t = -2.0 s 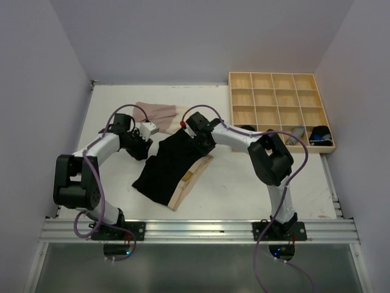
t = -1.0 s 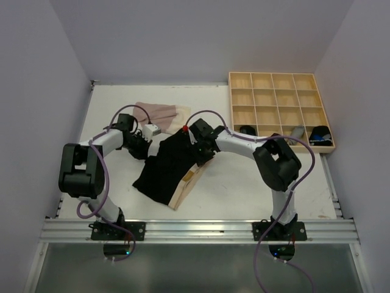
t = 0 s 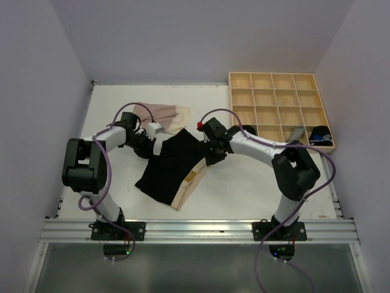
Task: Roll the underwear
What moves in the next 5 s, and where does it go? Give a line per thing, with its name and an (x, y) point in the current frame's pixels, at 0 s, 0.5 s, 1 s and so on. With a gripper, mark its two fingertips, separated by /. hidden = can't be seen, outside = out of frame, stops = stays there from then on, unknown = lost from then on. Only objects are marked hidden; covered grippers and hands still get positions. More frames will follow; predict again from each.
robot's right gripper: (207, 164)/(211, 163) (207, 164)/(212, 163) (204, 161)/(208, 161) (206, 162)/(209, 162) (206, 159)/(209, 160) (205, 160)/(208, 161) (203, 158)/(205, 159) stops

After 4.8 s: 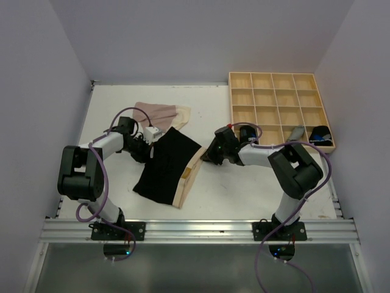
robot's left gripper: (150, 161)/(150, 161) (150, 161)/(150, 161) (150, 161)/(150, 161) (150, 161)/(150, 161) (149, 159)/(149, 159) (149, 159)/(149, 159) (150, 141)/(155, 147) (188, 172)/(191, 180) (192, 174)/(194, 178) (193, 176)/(193, 176) (197, 171)/(197, 171)
robot's right gripper: (201, 157)/(204, 159) (201, 155)/(203, 157) (200, 155)/(202, 156) (202, 155)/(202, 155) (208, 150)/(208, 150) (212, 152)/(212, 152) (209, 154)/(209, 154) stops

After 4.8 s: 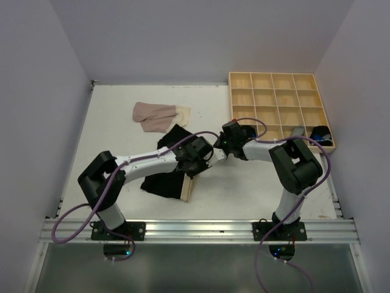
black underwear with beige waistband: (175, 164) (174, 163) (173, 163) (173, 163) (173, 163) (172, 163) (171, 164) (170, 164) (170, 166) (170, 167) (168, 177)
robot's left gripper: (195, 172)/(195, 172) (199, 176)/(199, 176) (193, 156)/(201, 176) (158, 111)/(166, 121) (161, 116)/(165, 124) (163, 121)/(166, 130) (165, 128)/(165, 128) (162, 117)/(162, 117) (154, 131)/(154, 131) (151, 156)/(151, 156) (149, 176)/(149, 176)
robot's right gripper: (208, 153)/(208, 153) (208, 153)/(208, 153) (202, 147)/(202, 147) (200, 140)/(209, 142) (198, 136)/(206, 136) (198, 137)/(203, 138) (201, 139)/(201, 139) (202, 134)/(202, 134) (197, 131)/(197, 131) (195, 147)/(195, 147) (193, 166)/(193, 166)

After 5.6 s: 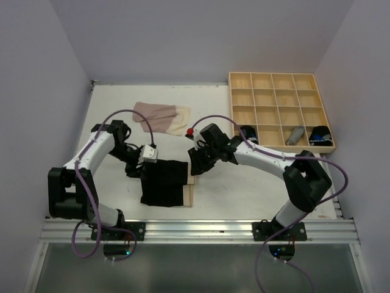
black underwear with beige waistband: (167, 183) (164, 180) (162, 173) (164, 168) (164, 168) (163, 167) (163, 166) (164, 166) (165, 166) (164, 168) (163, 169)
robot's left gripper: (150, 167)/(147, 178) (152, 155)/(153, 158) (142, 158)/(145, 162) (153, 135)/(158, 143) (174, 146)/(179, 155) (178, 154)/(181, 161) (181, 154)/(181, 154) (186, 162)/(186, 162) (187, 170)/(187, 170) (186, 169)/(186, 169) (185, 157)/(185, 157)
robot's right gripper: (192, 174)/(195, 171) (189, 190)/(189, 190) (183, 163)/(183, 163) (196, 153)/(197, 153) (192, 162)/(193, 163) (185, 170)/(186, 170) (183, 168)/(184, 168) (184, 168)/(184, 168) (192, 158)/(192, 159) (193, 168)/(193, 168) (190, 166)/(190, 166)

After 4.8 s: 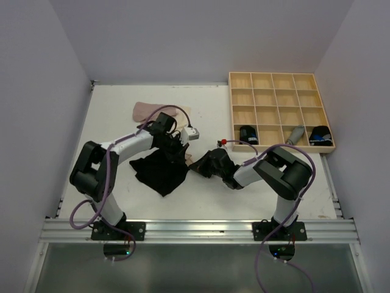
robot's left gripper: (185, 162)/(185, 162) (188, 161)/(188, 161) (190, 172)/(190, 172) (192, 171)/(193, 172) (192, 171)/(193, 172) (192, 171)/(193, 172) (192, 171)/(192, 172) (175, 148)/(178, 155) (158, 180)/(160, 185) (161, 179)/(163, 185) (163, 184)/(163, 186)
robot's right gripper: (190, 166)/(190, 166) (191, 166)/(191, 166) (191, 166)/(191, 167) (200, 159)/(201, 159) (200, 167)/(200, 168) (196, 161)/(196, 161) (191, 163)/(191, 164) stops

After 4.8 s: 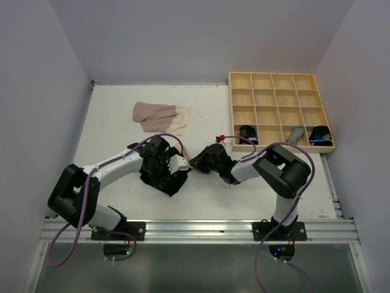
robot's left gripper: (162, 182)/(164, 188) (163, 183)/(163, 183) (174, 174)/(174, 174) (175, 193)/(175, 195) (144, 154)/(148, 161) (137, 173)/(140, 176) (141, 174)/(144, 176) (145, 175)/(148, 177) (141, 176)/(141, 176) (133, 162)/(138, 168) (161, 133)/(167, 142)

